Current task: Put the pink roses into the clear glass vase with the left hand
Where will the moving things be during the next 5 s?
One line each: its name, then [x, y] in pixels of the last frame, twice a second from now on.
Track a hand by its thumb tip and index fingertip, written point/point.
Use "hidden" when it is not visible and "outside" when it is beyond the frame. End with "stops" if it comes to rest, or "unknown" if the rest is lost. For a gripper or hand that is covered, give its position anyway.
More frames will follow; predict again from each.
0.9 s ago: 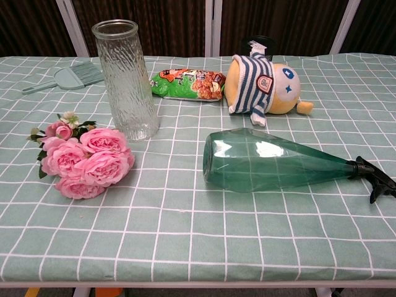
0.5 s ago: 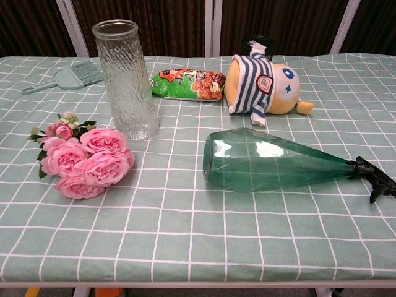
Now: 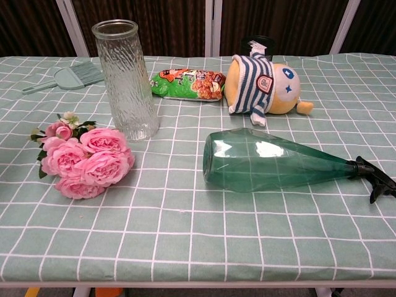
pink rose bouquet: [84, 158] [84, 158] [84, 158] [84, 158] [84, 158] [78, 161] [61, 161] [46, 153] [28, 112] [14, 74] hidden
left robot hand: outside [0, 156]/[61, 90] [23, 170]/[92, 105] [43, 179]/[114, 120] [60, 189]/[131, 137] [68, 195]/[127, 155] [72, 187]/[108, 158] [79, 171]/[97, 144] [61, 128]/[71, 101] [43, 90]/[48, 62] outside

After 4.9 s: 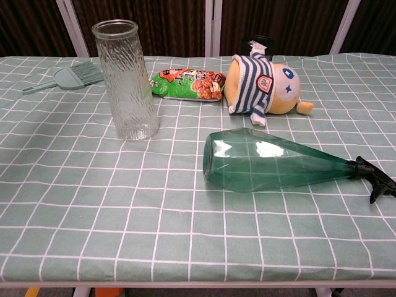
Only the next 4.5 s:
pink rose bouquet: hidden hidden hidden [110, 12] [106, 18] [110, 19] [117, 17] stops

